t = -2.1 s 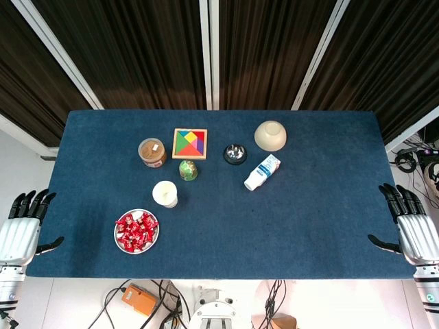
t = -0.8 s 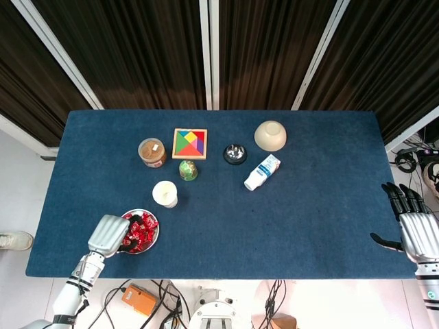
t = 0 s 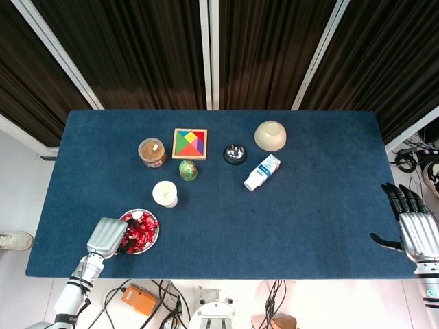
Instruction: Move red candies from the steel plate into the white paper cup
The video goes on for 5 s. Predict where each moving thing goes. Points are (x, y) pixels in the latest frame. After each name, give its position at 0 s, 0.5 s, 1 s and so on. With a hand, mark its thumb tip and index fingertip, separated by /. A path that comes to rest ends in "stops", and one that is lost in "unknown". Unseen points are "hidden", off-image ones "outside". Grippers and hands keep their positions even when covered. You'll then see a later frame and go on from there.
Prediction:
red wrapped candy: (130, 233) (131, 232) (145, 197) (163, 191) (167, 197) stops
red wrapped candy: (150, 223) (150, 223) (150, 223) (150, 223) (150, 223) (150, 223) (150, 223) (151, 222) (150, 222) (148, 220) (152, 212)
left robot hand: (134, 241)/(136, 225) (132, 237)/(134, 226) (144, 202)/(146, 191) (163, 195)/(165, 186) (165, 197)/(168, 184) (143, 204)/(147, 182) (140, 222)/(145, 202) (149, 229)/(156, 212) (147, 228)/(153, 214) (145, 225)/(150, 214) (150, 216)/(154, 206)
right robot hand: (370, 234)/(381, 184) (369, 236)/(381, 186) (381, 232)/(398, 182) (383, 235)/(401, 185) (382, 236)/(399, 186) (380, 235)/(396, 185) (379, 236)/(395, 186) (380, 237)/(397, 187) stops

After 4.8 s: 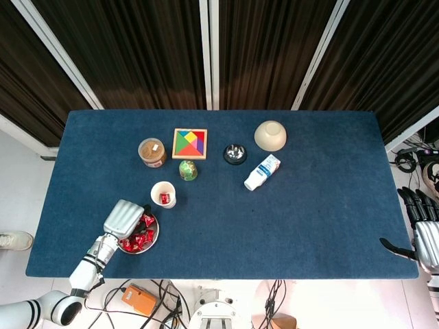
red wrapped candy: (147, 219) (160, 201) (165, 191) (165, 195) stops
red wrapped candy: hidden hidden (135, 230) (135, 230) (135, 230) (135, 230) (135, 230) (135, 230) (136, 228) (140, 221) (151, 199)
left robot hand: (145, 223)/(150, 214) (157, 206)/(161, 195) (163, 196)/(166, 185) (161, 199)/(164, 185) (151, 203)/(155, 183) (138, 227)/(144, 208) (132, 234)/(138, 218) (131, 233)/(135, 220) (131, 230)/(134, 222) (134, 221)/(135, 214) (146, 198)/(147, 191)

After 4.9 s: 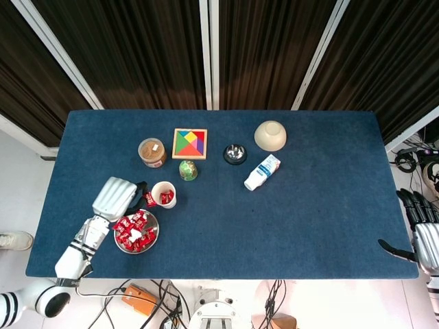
red wrapped candy: (150, 199) (158, 195) (164, 195) (165, 198) stops
red wrapped candy: (141, 224) (141, 224) (141, 224) (141, 224) (141, 224) (141, 224) (141, 224) (140, 224) (139, 224) (139, 208) (153, 199)
left robot hand: (144, 199)/(145, 192) (153, 194)/(154, 188) (157, 192)/(160, 183) (146, 197)/(149, 184) (132, 219)/(136, 204) (145, 232)/(151, 216) (142, 232)/(147, 216) (139, 232)/(143, 216) (136, 230)/(141, 219) (136, 215)/(141, 203) (150, 205)/(154, 193)
right robot hand: (379, 240)/(396, 191) (380, 239)/(399, 191) (381, 239)/(401, 190) (381, 239)/(400, 190) (379, 239)/(399, 189) (380, 240)/(399, 191) (379, 240)/(398, 190) (378, 240)/(397, 190) (378, 239)/(396, 189) (379, 240)/(398, 191) (384, 238)/(406, 189)

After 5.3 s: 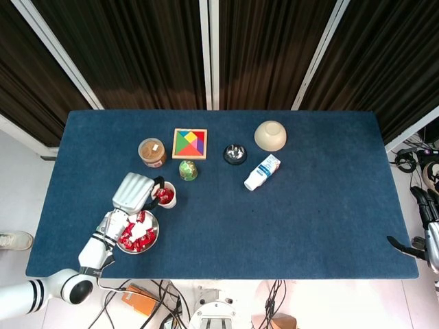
red wrapped candy: (141, 217) (141, 217) (141, 217) (141, 217) (141, 217) (141, 218) (138, 218) (137, 205) (160, 196) (163, 194) (166, 194)
left robot hand: (158, 199)/(162, 187) (158, 202)/(164, 180) (124, 212)/(126, 193) (130, 225)/(133, 206) (136, 229)/(140, 210) (137, 228)/(141, 210) (135, 226)/(138, 212) (136, 212)/(139, 199) (157, 202)/(162, 191) (158, 200)/(163, 186) (155, 198)/(160, 180)
right robot hand: (387, 236)/(410, 188) (383, 236)/(405, 188) (379, 236)/(399, 186) (378, 236)/(396, 187) (378, 237)/(397, 187) (379, 236)/(398, 187) (378, 237)/(397, 187) (379, 238)/(399, 188) (384, 239)/(407, 189) stops

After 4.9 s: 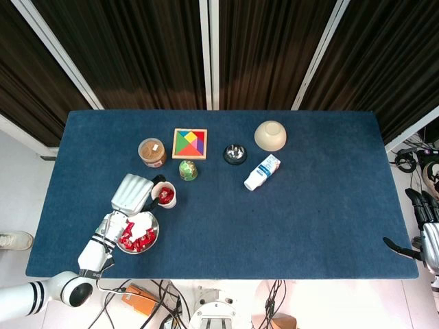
red wrapped candy: hidden (119, 228) (120, 228) (122, 228) (123, 228) (125, 225) (135, 212) (156, 198) (162, 195) stops
left robot hand: (158, 199)/(165, 181) (136, 210)/(141, 190) (119, 230)/(126, 210) (119, 233)/(127, 215) (119, 233)/(127, 217) (122, 229)/(128, 217) (134, 215)/(137, 206) (154, 202)/(158, 192) (155, 200)/(160, 185) (143, 204)/(148, 185) (131, 224)/(139, 207)

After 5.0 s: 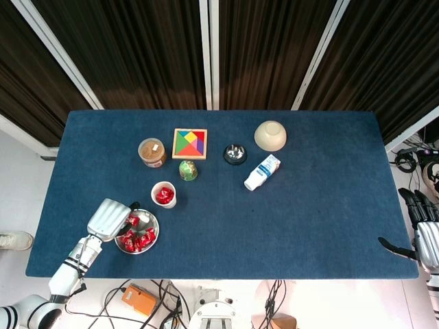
red wrapped candy: (132, 220) (132, 221) (131, 221) (142, 208) (160, 198) (166, 195) stops
left robot hand: (131, 224)/(139, 207) (131, 225)/(139, 210) (129, 224)/(133, 215) (141, 212)/(144, 203) (158, 202)/(162, 193) (165, 201)/(171, 185) (147, 203)/(154, 182) (128, 222)/(133, 202) (134, 243)/(142, 225) (134, 253)/(146, 232) (141, 249)/(148, 232)

